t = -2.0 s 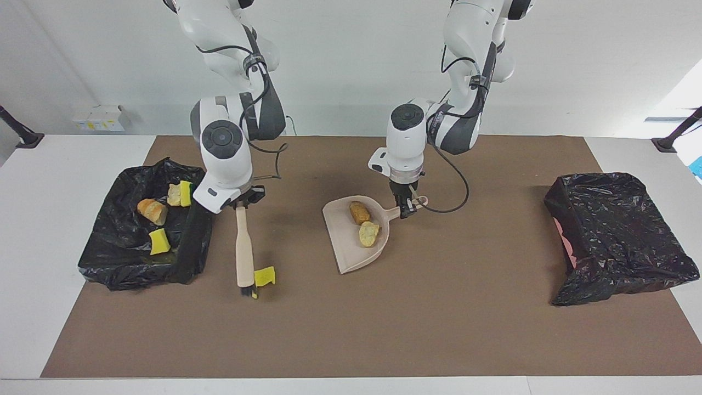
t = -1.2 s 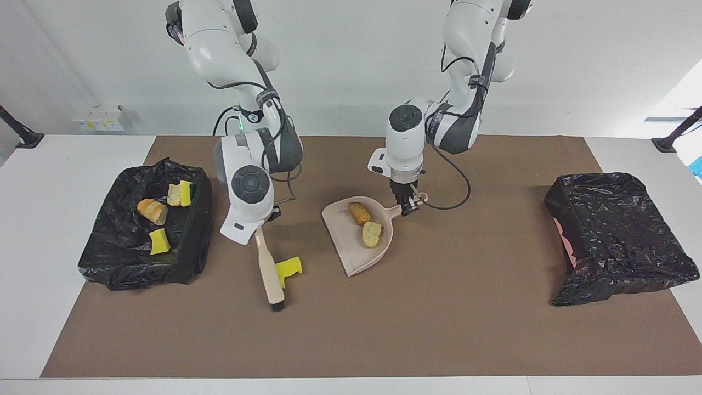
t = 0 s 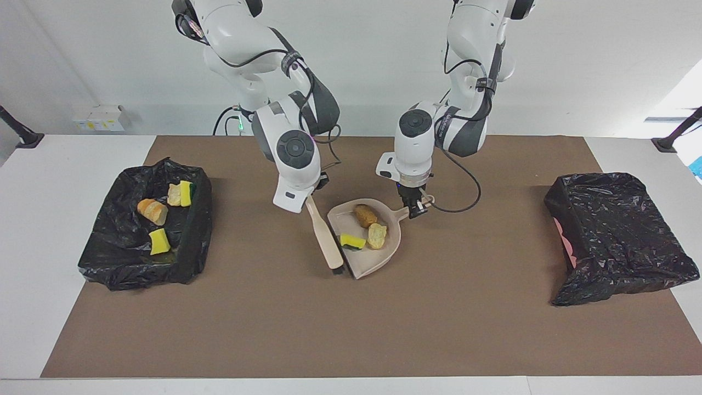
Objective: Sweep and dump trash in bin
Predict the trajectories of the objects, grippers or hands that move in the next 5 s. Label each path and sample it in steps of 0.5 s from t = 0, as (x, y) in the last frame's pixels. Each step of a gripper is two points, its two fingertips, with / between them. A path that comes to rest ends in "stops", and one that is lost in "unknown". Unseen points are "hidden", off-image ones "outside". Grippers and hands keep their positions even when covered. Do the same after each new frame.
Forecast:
beige hand brush: (325, 235) (312, 223) (324, 205) (345, 177) (353, 162) (357, 161) stops
beige dustpan: (367, 235) (377, 244) (403, 243) (452, 232) (508, 215) (565, 197) (614, 190) (644, 199) (655, 203) (664, 199) (665, 190)
yellow sponge piece: (352, 241) (365, 253) (392, 254) (441, 242) (499, 226) (555, 207) (602, 198) (627, 208) (627, 220) (621, 232) (627, 238)
brown bread piece: (365, 216) (375, 224) (402, 222) (450, 210) (506, 195) (561, 179) (610, 172) (637, 179) (617, 190) (578, 201) (576, 199)
pale yellow bread piece: (377, 236) (389, 245) (416, 246) (464, 237) (520, 223) (576, 205) (625, 196) (653, 201) (634, 211) (595, 220) (588, 218)
robot's left gripper: (407, 210)/(412, 218) (413, 219)/(418, 226) (444, 220)/(449, 229) (500, 212)/(505, 222) (556, 202)/(561, 212) (616, 185)/(622, 194) (678, 173)/(685, 182) outside outside outside outside
robot's right gripper: (301, 196)/(309, 193) (287, 185)/(295, 182) (317, 166)/(326, 165) (341, 138)/(349, 137) (347, 125)/(355, 125) (353, 133)/(360, 133) (356, 132)/(363, 132) (353, 134)/(363, 134) (352, 142)/(374, 143) (329, 168)/(356, 172) (272, 194)/(302, 198)

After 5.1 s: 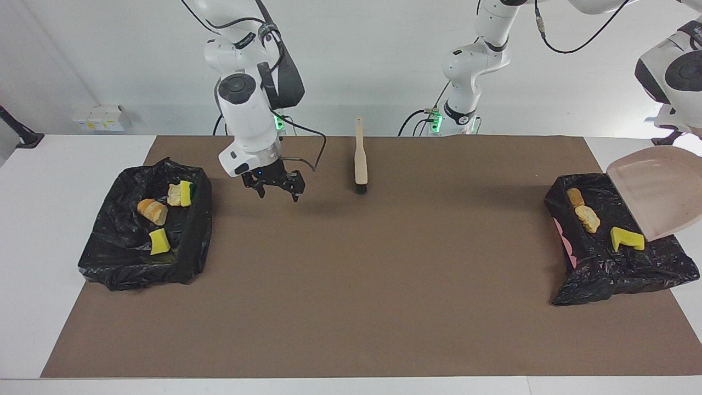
beige dustpan: (661, 189) (599, 209) (537, 222) (476, 222) (418, 234) (388, 249) (387, 257) stops
robot's left gripper: outside (640, 167)/(652, 174) (560, 173)/(571, 178) (479, 174)/(490, 176) (416, 188)/(427, 190) (386, 205)/(396, 207) (379, 213)/(389, 213) (375, 220)/(390, 221) (395, 222)/(425, 220) (455, 213)/(487, 214) (518, 188)/(554, 192)
robot's right gripper: (263, 196)/(294, 200) (233, 186)/(267, 191) (216, 171)/(252, 178) (202, 152)/(239, 159) (181, 132)/(218, 141) (165, 123)/(203, 131) stops

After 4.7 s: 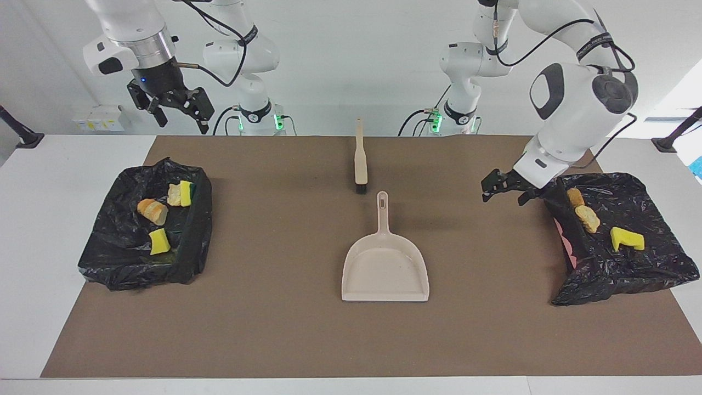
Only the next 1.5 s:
robot's left gripper: (488, 199)/(521, 202) (543, 186)/(578, 187) (531, 183)/(567, 186) (532, 161)/(570, 164)

